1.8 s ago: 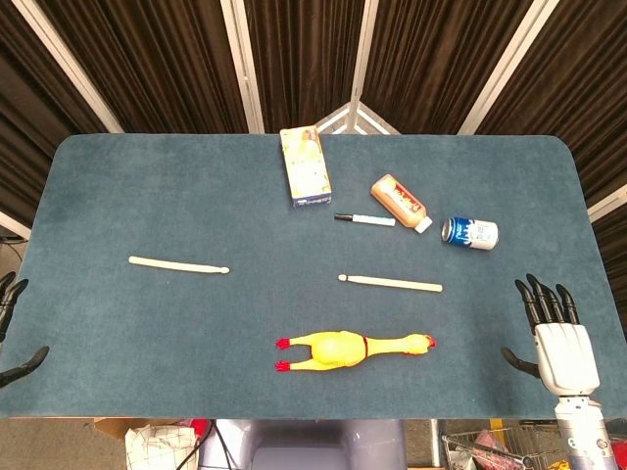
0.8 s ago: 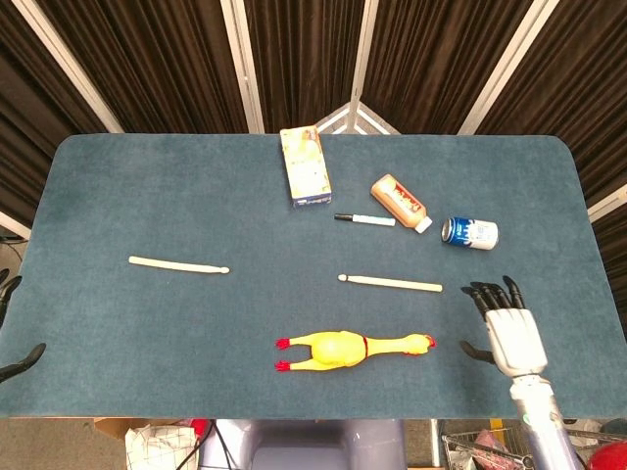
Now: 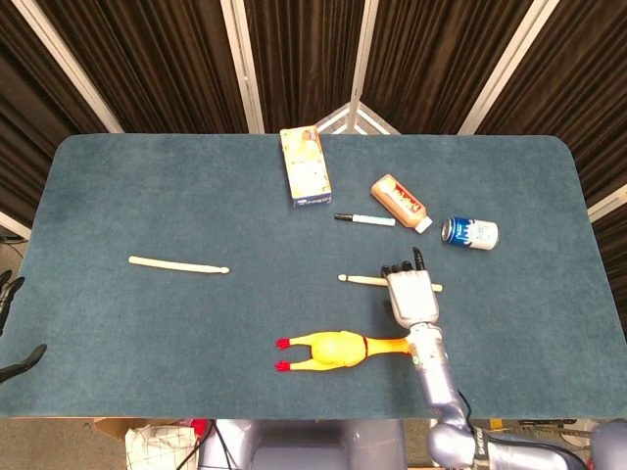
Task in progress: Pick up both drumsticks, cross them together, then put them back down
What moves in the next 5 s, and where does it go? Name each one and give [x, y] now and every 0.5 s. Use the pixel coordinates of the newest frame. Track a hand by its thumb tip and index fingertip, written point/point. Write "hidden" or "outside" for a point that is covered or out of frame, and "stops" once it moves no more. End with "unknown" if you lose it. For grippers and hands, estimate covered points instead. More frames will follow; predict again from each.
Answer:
wooden drumstick: [390, 283] [390, 283] [390, 283] [390, 284] [390, 286] [388, 288] [386, 288] [382, 288] [378, 281] [374, 267] [375, 255]
left robot hand: [45, 346]/[24, 278] [35, 343]/[11, 276] [41, 344]/[19, 277] [46, 346]/[25, 279] [47, 346]/[27, 279] [48, 347]/[28, 279] [49, 347]/[30, 280] [50, 346]/[30, 279] [47, 338]/[32, 273] [54, 314]/[52, 259] [84, 285]/[92, 244]
right robot hand: [387, 302]/[384, 270] [389, 295]/[385, 264] [403, 294]/[398, 266] [408, 293]/[404, 271] [406, 293]/[401, 273] [404, 295]/[400, 276] [402, 296]/[398, 279] [398, 296]/[394, 282] [393, 292]/[391, 278] [390, 279]/[390, 266] [392, 267]/[392, 254]

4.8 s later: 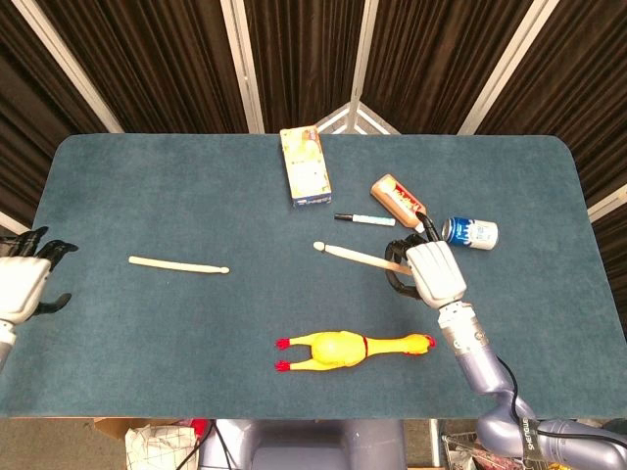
wooden drumstick: [179, 265] [179, 265] [179, 265] [179, 265] [179, 267] [180, 271] [180, 275] [180, 275] [173, 274] [168, 273] [167, 273]
wooden drumstick: [371, 260] [382, 246] [392, 240] [400, 236] [408, 233] [414, 230] [417, 229] stops
left robot hand: [70, 295]/[77, 248] [107, 271]/[113, 237] [132, 274]/[136, 245] [147, 278]/[152, 250] [157, 281]/[160, 259] [161, 282]/[162, 265] [164, 281]/[167, 266] [167, 281]/[170, 268] [160, 280]/[162, 269] [148, 281]/[150, 269] [145, 280]/[147, 268]
right robot hand: [388, 272]/[388, 259] [397, 259]/[399, 247] [409, 254]/[411, 241] [418, 251]/[420, 237] [425, 248]/[427, 234] [431, 246]/[433, 232] [434, 245]/[436, 232] stops

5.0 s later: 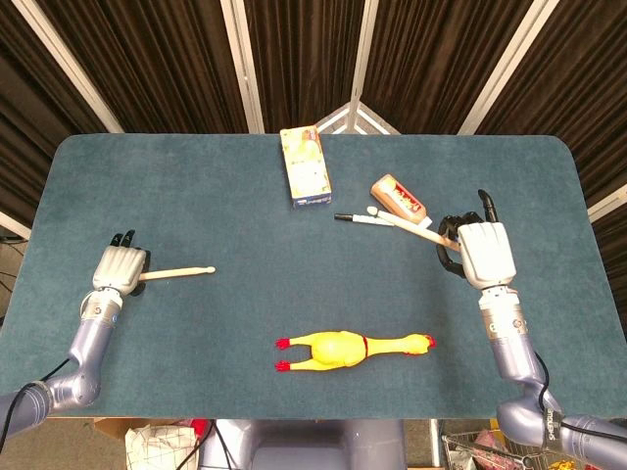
wooden drumstick: [167, 273] [167, 273] [166, 273] [166, 273] [166, 274] [167, 274] [168, 274] [169, 268] [181, 255] [191, 236] [210, 235]
wooden drumstick: [421, 231] [424, 234] [425, 234] [426, 233] [429, 234] [427, 236] [427, 235] [425, 236] [423, 234] [417, 227] [382, 215]
left robot hand: [145, 280]/[147, 268] [145, 280]/[147, 269] [145, 280]/[146, 270] [143, 281]/[145, 271] [145, 281]/[147, 272] [146, 281]/[148, 272] [147, 281]/[149, 271] [149, 275]/[152, 264] [160, 262]/[162, 250] [177, 246]/[173, 234] [195, 247]/[192, 234]
right robot hand: [439, 246]/[441, 233] [441, 248]/[443, 235] [441, 248]/[443, 235] [443, 248]/[444, 235] [444, 248]/[446, 235] [443, 249]/[445, 237] [443, 249]/[445, 236] [440, 249]/[443, 237] [439, 248]/[442, 235] [434, 243]/[437, 230] [391, 228]/[394, 214]

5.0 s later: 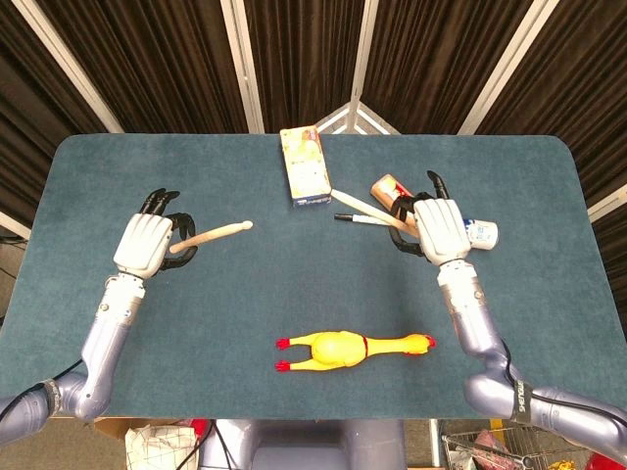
wooden drumstick: [210, 235] [223, 231] [257, 231] [284, 230] [294, 227] [296, 226] [299, 230] [299, 232] [273, 240] [218, 256] [189, 263]
wooden drumstick: [382, 215] [355, 192] [331, 196] [324, 205] [318, 212] [317, 217] [314, 222] [316, 221] [343, 221] [364, 232] [373, 239]
left robot hand: [195, 247]/[192, 234] [209, 244]/[206, 231] [242, 245]/[238, 233] [267, 247]/[263, 234] [275, 244]/[271, 232] [278, 244]/[274, 231] [281, 247]/[277, 234] [280, 248]/[277, 235] [249, 252]/[248, 240] [191, 265]/[193, 251] [164, 270]/[169, 254]
right robot hand: [391, 228]/[394, 214] [366, 207]/[368, 193] [351, 212]/[353, 198] [345, 222]/[347, 207] [340, 229]/[342, 214] [339, 233]/[341, 219] [336, 238]/[338, 223] [339, 236]/[341, 222] [360, 235]/[362, 221] [379, 245]/[381, 231] [387, 252]/[389, 239]

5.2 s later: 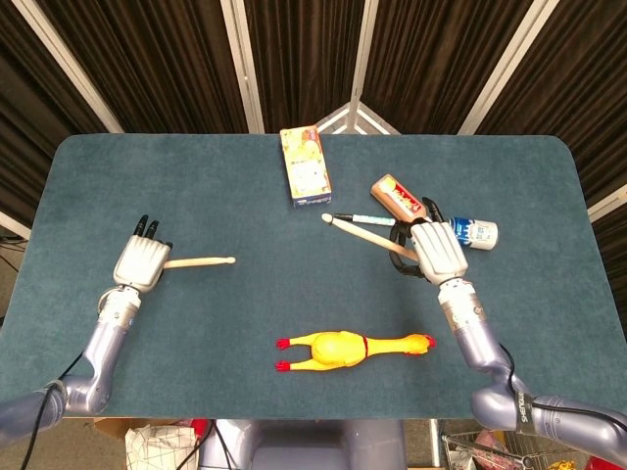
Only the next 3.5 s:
wooden drumstick: [377, 240] [386, 238] [383, 245] [389, 259] [384, 277] stops
left robot hand: [163, 269]/[168, 252] [176, 269]/[183, 249] [171, 271]/[179, 243] [162, 263]/[172, 228] [153, 241]/[157, 197] [143, 238]/[146, 189] [145, 244]/[146, 189] [96, 294]/[91, 231]
right robot hand: [391, 253]/[393, 240] [400, 252]/[402, 238] [398, 257]/[400, 244] [403, 269]/[402, 255] [402, 288]/[395, 265] [402, 290]/[392, 262] [402, 283]/[391, 242] [427, 296]/[426, 240]

